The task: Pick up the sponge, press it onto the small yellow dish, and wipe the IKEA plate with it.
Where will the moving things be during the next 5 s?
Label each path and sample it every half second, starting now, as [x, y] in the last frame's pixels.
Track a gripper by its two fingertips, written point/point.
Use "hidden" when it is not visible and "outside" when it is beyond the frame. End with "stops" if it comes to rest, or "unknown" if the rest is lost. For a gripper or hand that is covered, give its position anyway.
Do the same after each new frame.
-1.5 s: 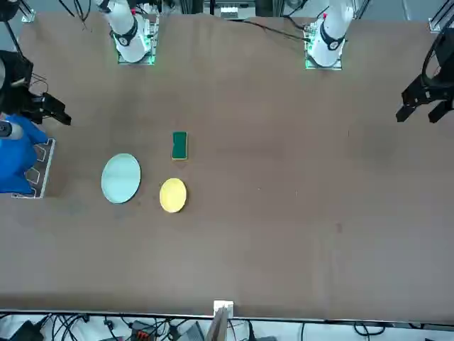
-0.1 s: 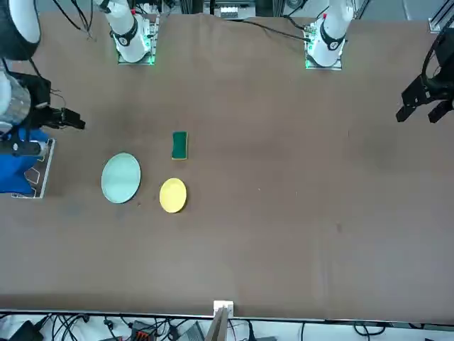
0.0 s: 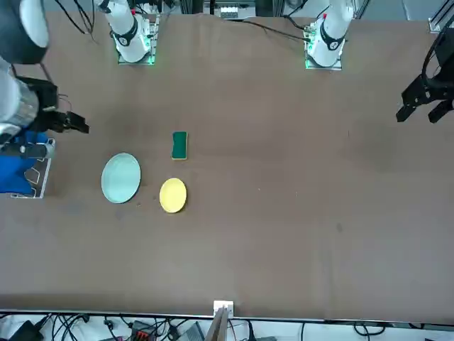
left gripper: [87, 133]/[89, 127] [111, 134]/[114, 129] [135, 135]/[139, 130] [152, 135]/[164, 133] [161, 143]/[174, 141] [167, 145]/[183, 144] [169, 144]/[185, 143] [170, 143]/[187, 143] [171, 143]/[189, 143] [172, 143]/[190, 143] [175, 145]/[187, 145]

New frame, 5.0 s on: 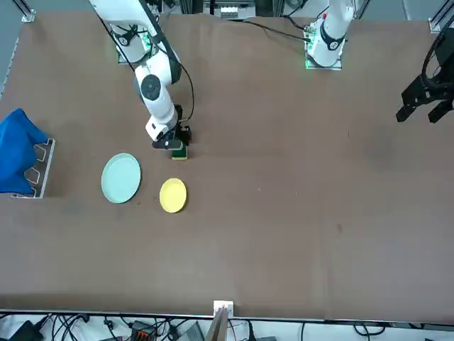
green and yellow sponge: [180, 146] [179, 145] [179, 144] [173, 142] [170, 150] [168, 163] [169, 172] [170, 181] [171, 186] stops
left gripper: [175, 145]/[187, 145] [175, 144]/[185, 144] [176, 142]/[182, 142] [172, 140]/[178, 140] [168, 148]/[174, 148] [166, 161]/[173, 161] [166, 171]/[173, 171] [167, 180]/[174, 180] [168, 185]/[175, 185] stops

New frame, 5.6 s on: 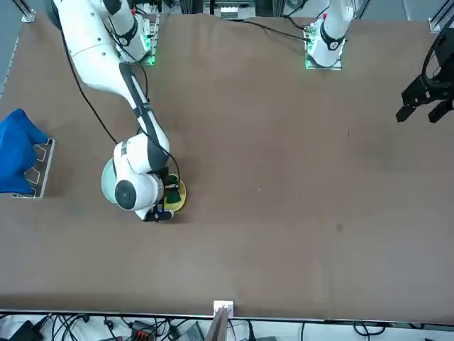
green and yellow sponge: [173, 189] [173, 190] [173, 191] [173, 193] [172, 194] [172, 192] [166, 184] [148, 178] [129, 176] [122, 169] [120, 163]
left gripper: [170, 188]/[177, 188] [170, 189]/[177, 188] [170, 191]/[177, 189] [170, 192]/[177, 191] [170, 193]/[177, 191] [169, 191]/[176, 190] [163, 183]/[171, 181] [146, 176]/[154, 174] [126, 175]/[134, 174] [120, 168]/[127, 167] [117, 162]/[124, 162]

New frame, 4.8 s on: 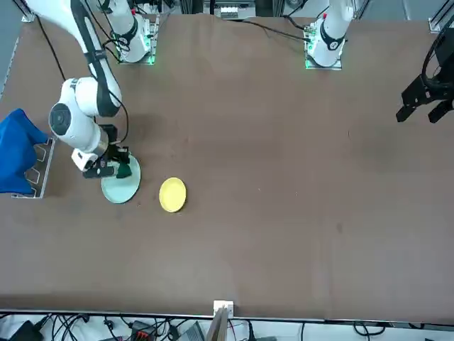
green and yellow sponge: [123, 163] [117, 163] [114, 166] [110, 169] [107, 175] [111, 184] [116, 189] [122, 188] [126, 185] [127, 178] [127, 171]
left gripper: [121, 162]/[128, 161] [114, 163]/[121, 162] [112, 166]/[119, 165] [107, 168]/[115, 167] [104, 175]/[111, 173] [109, 184]/[116, 183] [114, 188]/[121, 187] [120, 186]/[127, 185] [124, 183]/[132, 182] [125, 177]/[132, 175] [125, 170]/[133, 169]

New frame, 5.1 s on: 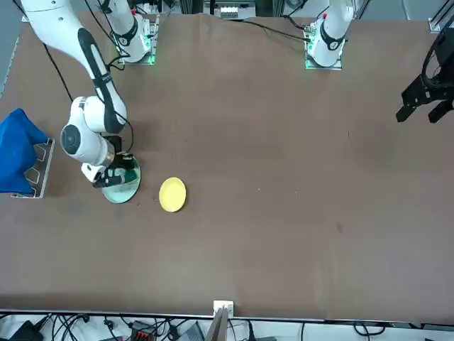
green and yellow sponge: [128, 169] [119, 169] [114, 179] [115, 186] [119, 189] [126, 188] [126, 177] [120, 177] [113, 182] [113, 187] [119, 187]
left gripper: [126, 168]/[133, 167] [116, 168]/[123, 167] [111, 178]/[118, 176] [113, 185]/[121, 183] [118, 188]/[125, 186] [125, 185]/[133, 184] [123, 176]/[131, 174] [117, 175]/[124, 174] [111, 181]/[118, 180] [111, 187]/[118, 185] [118, 186]/[125, 184]

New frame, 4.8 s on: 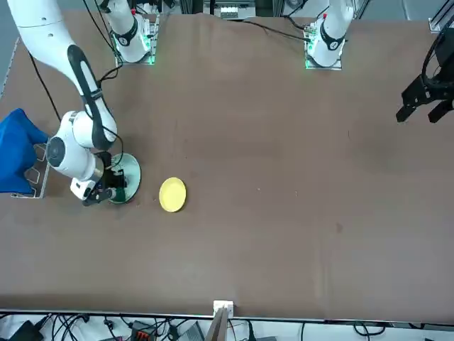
green and yellow sponge: [118, 188] [121, 186] [120, 178] [127, 164] [153, 152] [170, 144] [176, 137] [179, 131] stops
left gripper: [116, 187]/[123, 185] [119, 184]/[126, 183] [117, 177]/[124, 175] [125, 163]/[132, 162] [150, 150]/[157, 150] [168, 142]/[175, 142] [173, 135]/[180, 135] [176, 129]/[183, 129] [175, 129]/[186, 129] [173, 131]/[189, 132] [163, 132]/[181, 132]

